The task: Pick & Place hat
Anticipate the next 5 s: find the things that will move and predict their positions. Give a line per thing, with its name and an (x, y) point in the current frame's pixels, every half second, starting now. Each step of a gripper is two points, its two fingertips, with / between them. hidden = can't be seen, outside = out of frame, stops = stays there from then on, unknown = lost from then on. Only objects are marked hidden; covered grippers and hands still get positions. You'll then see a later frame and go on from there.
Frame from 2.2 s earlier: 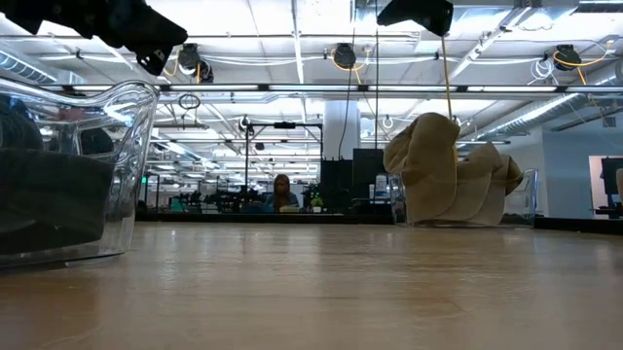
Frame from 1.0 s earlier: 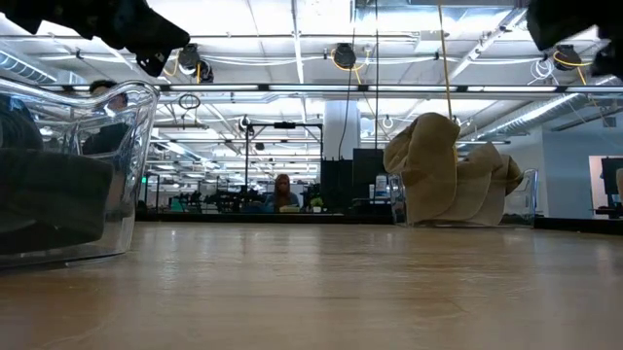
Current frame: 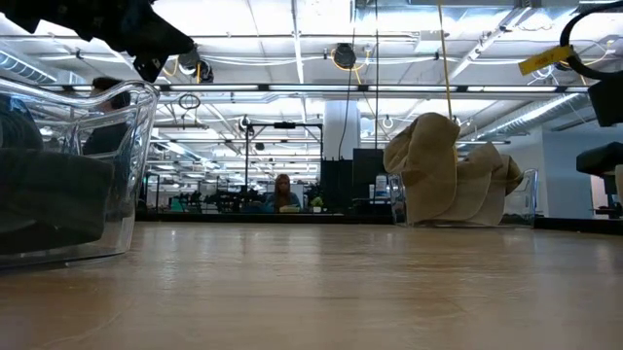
tan baseball cap: (621, 187) (619, 195) (591, 198) (526, 170) (459, 112) (408, 83) (397, 100) (434, 123) stops
robot's left gripper: (192, 46)/(192, 46) (193, 48)/(193, 47) (193, 48)/(193, 47) (194, 47)/(193, 46) (202, 39)/(201, 37) (210, 57)/(212, 50) (210, 70)/(213, 61) (207, 75)/(212, 68) (210, 70)/(214, 61) (287, 72)/(291, 64) (376, 92)/(384, 87)
robot's right gripper: outside outside outside (491, 114)/(490, 115) (433, 62)/(433, 64) (401, 16)/(402, 17) (393, 60)/(395, 60) (424, 82)/(426, 81) (431, 81)/(432, 81) (425, 82)/(426, 82) (425, 84)/(426, 84)

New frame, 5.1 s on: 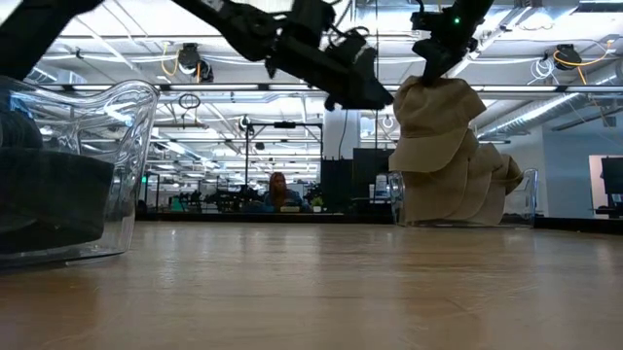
tan baseball cap: (436, 123) (437, 120) (436, 115) (437, 115) (437, 129) (436, 148) (434, 168) stops
robot's left gripper: (384, 102)/(392, 97) (408, 123)/(417, 119) (401, 132)/(410, 131) (404, 141)/(413, 140) (399, 153)/(408, 153) (398, 130)/(406, 127) (366, 63)/(373, 56) (307, 19)/(313, 10) (263, 45)/(269, 33) (211, 39)/(211, 39) (171, 78)/(171, 78)
robot's right gripper: (425, 84)/(426, 83) (426, 73)/(427, 72) (420, 65)/(421, 64) (422, 66)/(424, 66) (414, 94)/(415, 94) (419, 111)/(420, 111) (427, 145)/(429, 145) (431, 140)/(437, 140) (437, 72)/(452, 79) (426, 28)/(427, 34) (396, 44)/(396, 44)

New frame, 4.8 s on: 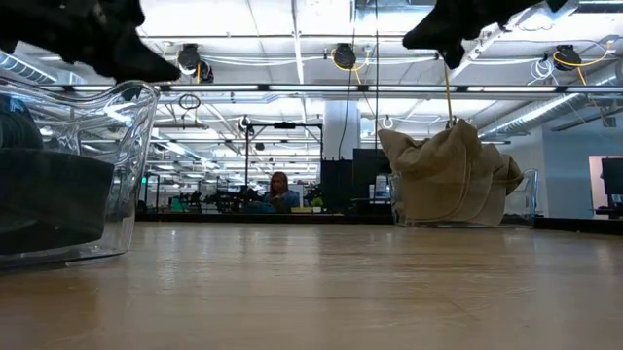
robot's left gripper: (181, 71)/(181, 71) (158, 83)/(158, 83) (149, 93)/(149, 93) (143, 84)/(143, 84) (147, 85)/(142, 81) (148, 80)/(142, 76) stops
robot's right gripper: (403, 42)/(403, 43) (385, 23)/(385, 23) (381, 21)/(381, 21) (383, 27)/(383, 27) (419, 72)/(419, 72) (475, 95)/(475, 95) (499, 92)/(499, 92) (502, 109)/(502, 109) (495, 61)/(495, 61) stops

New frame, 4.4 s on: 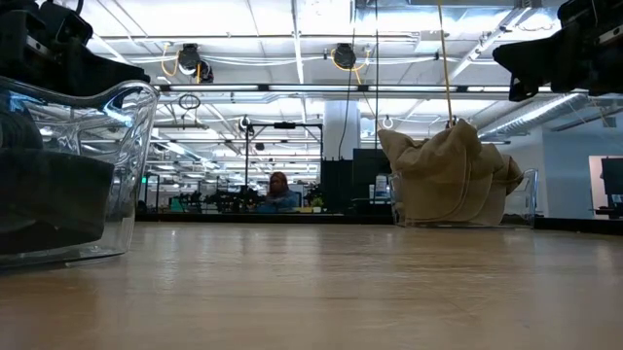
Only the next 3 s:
robot's right gripper: (495, 60)/(495, 60) (495, 59)/(495, 59) (496, 76)/(496, 76) (499, 110)/(499, 110) (499, 118)/(499, 118) stops

